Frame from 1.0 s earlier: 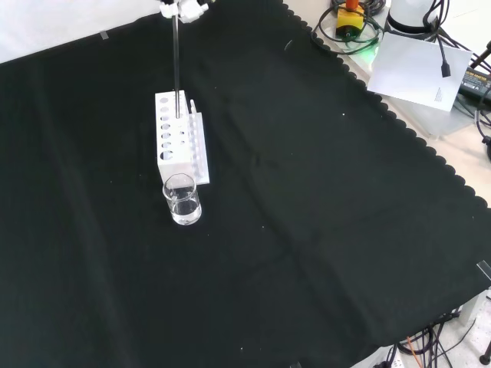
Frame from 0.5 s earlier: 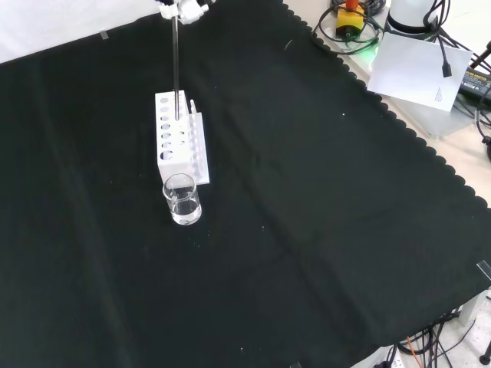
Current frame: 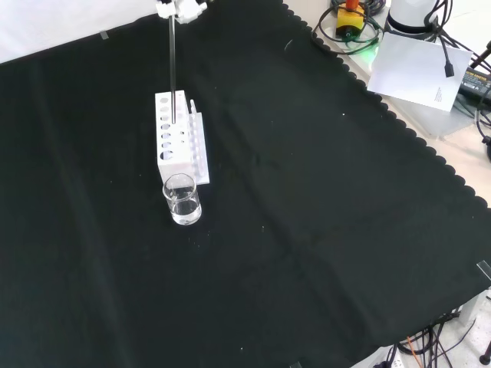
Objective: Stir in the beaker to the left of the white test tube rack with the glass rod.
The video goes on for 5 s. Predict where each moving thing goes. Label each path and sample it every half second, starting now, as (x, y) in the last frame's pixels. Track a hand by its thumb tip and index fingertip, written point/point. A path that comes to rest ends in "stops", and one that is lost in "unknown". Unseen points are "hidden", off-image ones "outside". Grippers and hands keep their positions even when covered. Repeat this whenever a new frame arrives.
glass rod: (173, 63) (176, 84) (175, 108) (170, 134) (169, 145) (177, 157) (179, 165) (172, 167) (174, 161) (184, 162) (183, 167)
white five-fingered robot hand: (180, 15)/(167, 11) (182, 37)/(170, 34) (180, 61)/(168, 60) (174, 85)/(163, 87) (173, 98)/(161, 101) (179, 116)/(167, 118) (180, 125)/(169, 128) (173, 128)/(162, 131) (176, 121)/(165, 124) (186, 122)/(176, 125) (186, 127)/(175, 130)

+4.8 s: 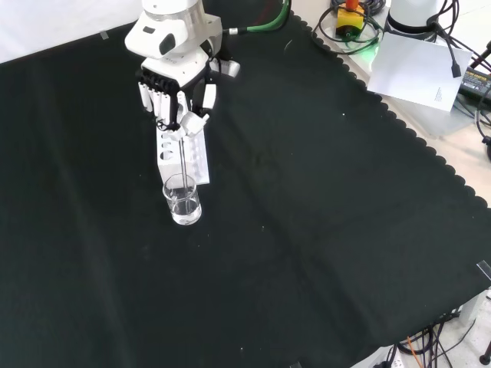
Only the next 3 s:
glass rod: (184, 169) (180, 162) (179, 159) (182, 168) (174, 166) (180, 160) (191, 166)
white five-fingered robot hand: (187, 130)/(176, 133) (183, 122)/(173, 125) (182, 118)/(171, 121) (185, 129)/(174, 133) (176, 126)/(165, 130) (186, 119)/(174, 123) (199, 125)/(189, 129)

